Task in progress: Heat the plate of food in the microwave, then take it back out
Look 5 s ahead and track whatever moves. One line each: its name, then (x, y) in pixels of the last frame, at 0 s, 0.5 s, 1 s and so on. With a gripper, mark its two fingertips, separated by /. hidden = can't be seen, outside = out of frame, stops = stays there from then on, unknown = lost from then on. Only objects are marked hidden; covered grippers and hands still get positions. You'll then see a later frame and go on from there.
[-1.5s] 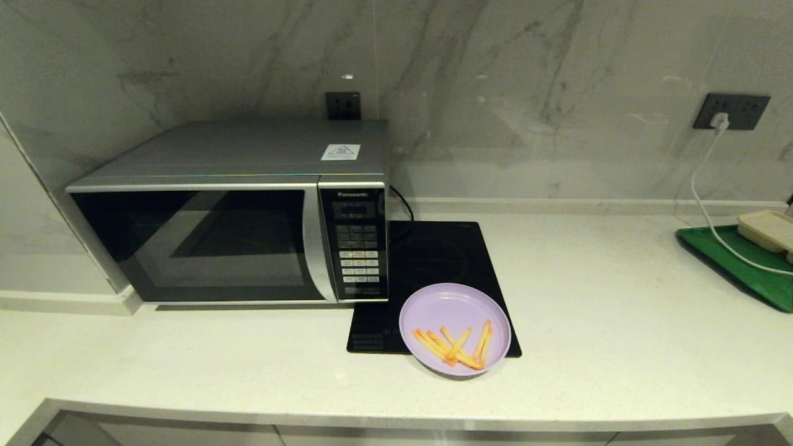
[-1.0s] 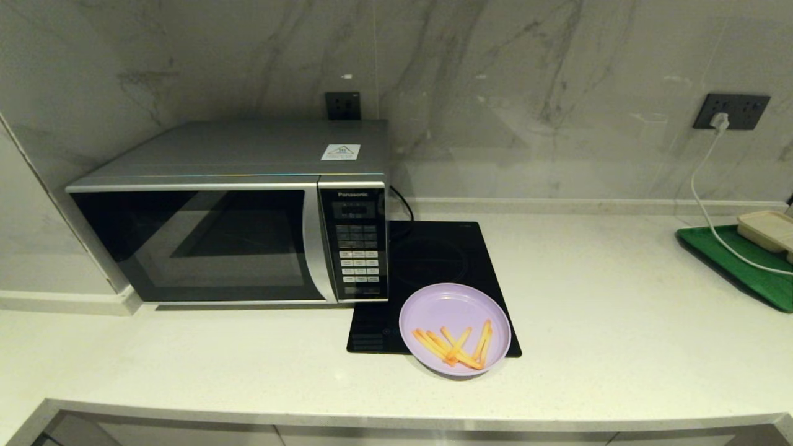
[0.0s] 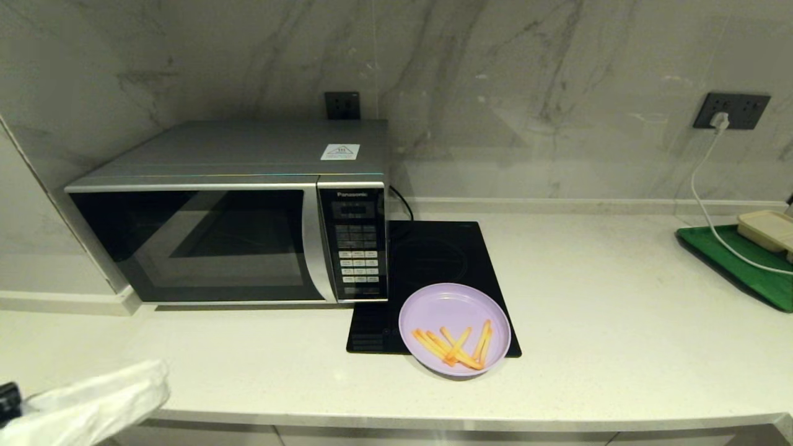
robot's left gripper: (171, 365)/(175, 376) (176, 190)/(186, 158) (192, 259)/(186, 244) (230, 297)/(248, 297) (255, 284)/(267, 285) (274, 274)/(273, 275) (277, 275)/(277, 276) (278, 267)/(274, 267) (290, 267)/(286, 277) (306, 260)/(303, 273) (313, 259)/(311, 275)

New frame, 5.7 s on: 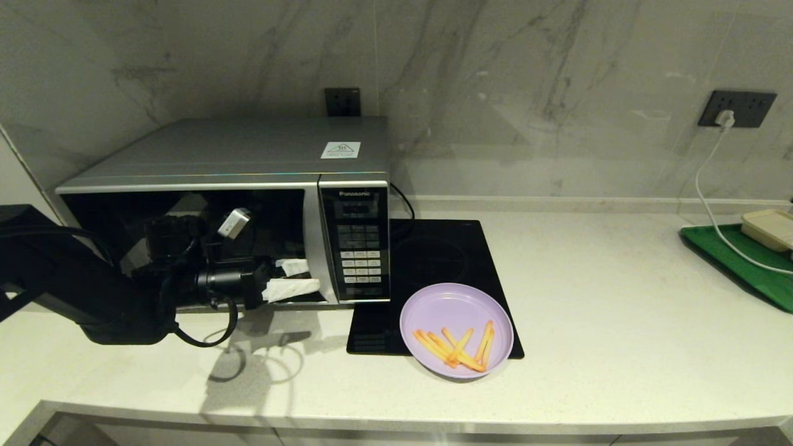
microwave door: (206, 245) (205, 250) (201, 258) (191, 273) (165, 301) (118, 323) (72, 325) (56, 320) stops
robot's left gripper: (333, 270)/(329, 289) (327, 275)/(319, 294) (291, 284)/(282, 302) (203, 260)/(202, 264) (48, 84)/(48, 84) outside (209, 126)/(211, 127) (325, 247)/(327, 248) (350, 328)/(352, 328) (362, 316)/(364, 316) (357, 333)/(382, 333)

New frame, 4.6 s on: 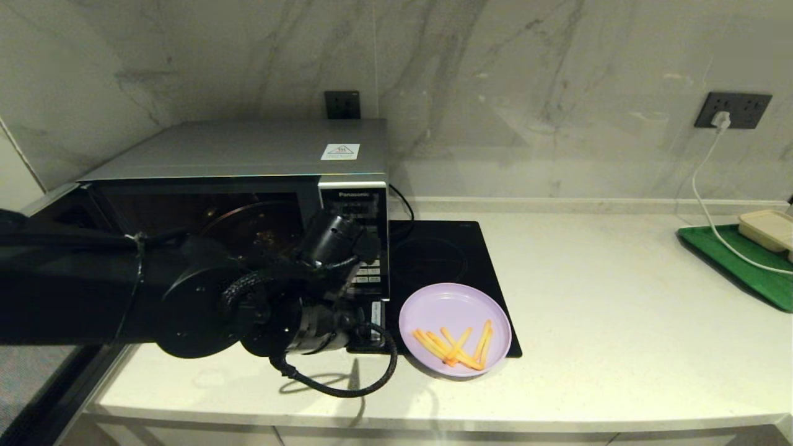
purple plate of fries: (455, 328) (455, 328) (455, 328) (455, 328) (455, 328) (455, 328) (455, 328) (454, 329) (450, 330) (439, 333) (437, 342)
robot's left gripper: (364, 323)/(366, 323) (356, 331)/(389, 331) (364, 325)/(417, 319) (366, 324)/(423, 315) (358, 322)/(413, 312) (361, 327)/(418, 319) (361, 336)/(419, 329) (360, 341)/(417, 335) (365, 342)/(408, 338) (384, 341)/(389, 340) (381, 343)/(386, 342)

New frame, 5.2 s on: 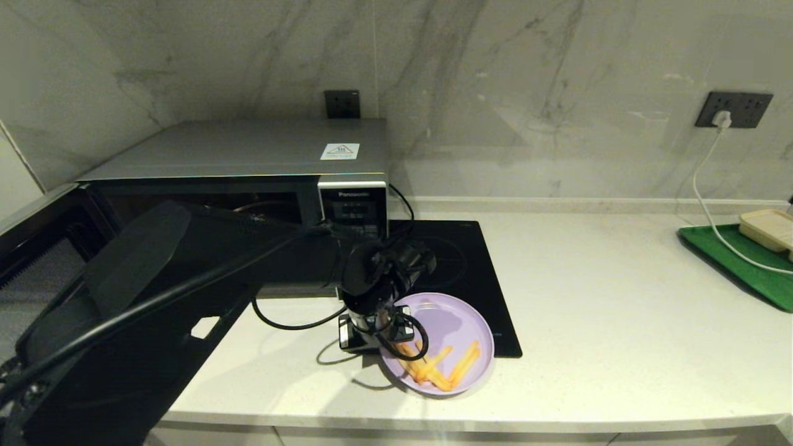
purple plate of fries: (436, 344) (428, 350) (420, 354) (426, 347) (426, 333) (400, 335) (361, 330) (320, 322) (281, 314) (259, 300) (247, 293)
robot's left gripper: (379, 343)/(384, 342) (370, 344)/(373, 344) (363, 347)/(365, 346) (367, 343)/(370, 342) (369, 334)/(372, 333) (340, 341)/(343, 340) (300, 333)/(303, 331) (257, 341)/(260, 339) (218, 338)/(220, 336) (200, 324)/(202, 322) (193, 325)/(195, 322)

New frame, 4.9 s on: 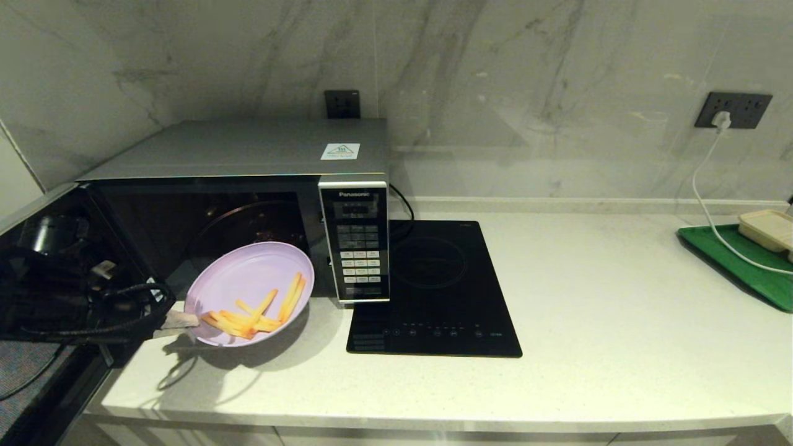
purple plate of fries: (249, 294) (236, 290) (234, 275) (247, 260) (249, 246) (249, 242) stops
robot's left gripper: (195, 323)/(197, 321) (186, 320)/(188, 318) (190, 306)/(191, 304) (207, 288)/(209, 286) (213, 277)/(214, 275) (216, 269)/(217, 267) (217, 270)/(218, 268) (215, 266)/(216, 264) stops

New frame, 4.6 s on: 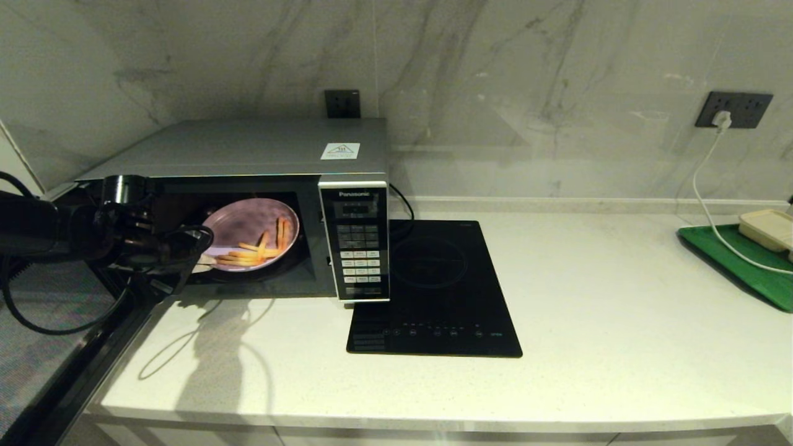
robot's left gripper: (215, 263)/(216, 261) (215, 262)/(216, 260) (216, 265)/(217, 263) (217, 266)/(218, 264) (209, 278)/(226, 249) (205, 261)/(231, 217) (213, 265)/(217, 259) (130, 281)/(131, 279) outside outside outside

